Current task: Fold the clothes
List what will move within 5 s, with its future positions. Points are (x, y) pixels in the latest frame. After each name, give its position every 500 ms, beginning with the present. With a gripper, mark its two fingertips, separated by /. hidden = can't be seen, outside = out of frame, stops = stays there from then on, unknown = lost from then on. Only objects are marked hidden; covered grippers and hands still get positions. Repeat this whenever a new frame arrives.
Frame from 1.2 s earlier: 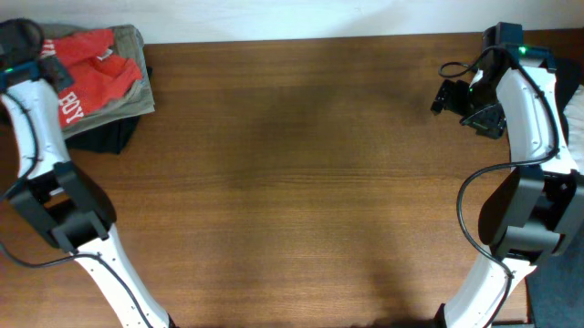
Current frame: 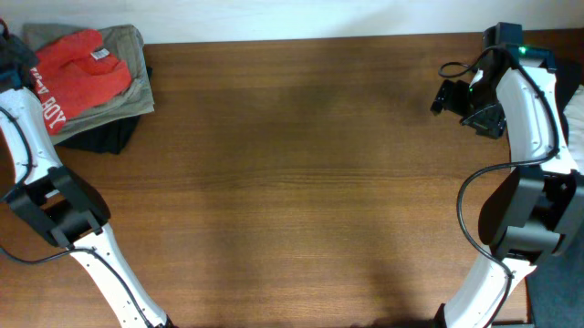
robot's left gripper: (2, 52)/(2, 52) (1, 74)/(1, 74) (67, 62)/(68, 62) outside (34, 66)/(82, 40) (37, 71)/(84, 44) stops
robot's right gripper: (436, 113)/(476, 131) (436, 113)/(476, 131) (436, 112)/(476, 131) (436, 112)/(476, 130) (436, 75)/(473, 99) (500, 193)/(565, 215) (514, 202)/(582, 227) (441, 156)/(495, 159) (397, 198)/(446, 182) (399, 203)/(446, 194) (399, 203)/(446, 194)

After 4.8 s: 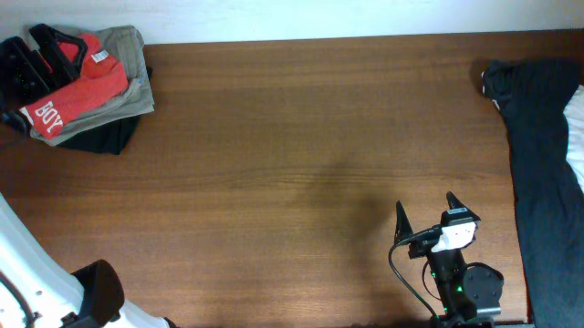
robot's left gripper: (38, 71)/(85, 44) (38, 71)/(85, 45) (74, 94)/(144, 80) (104, 194)/(162, 182) (106, 201)/(159, 190) (120, 206)/(169, 195) (155, 206)/(205, 209) stops

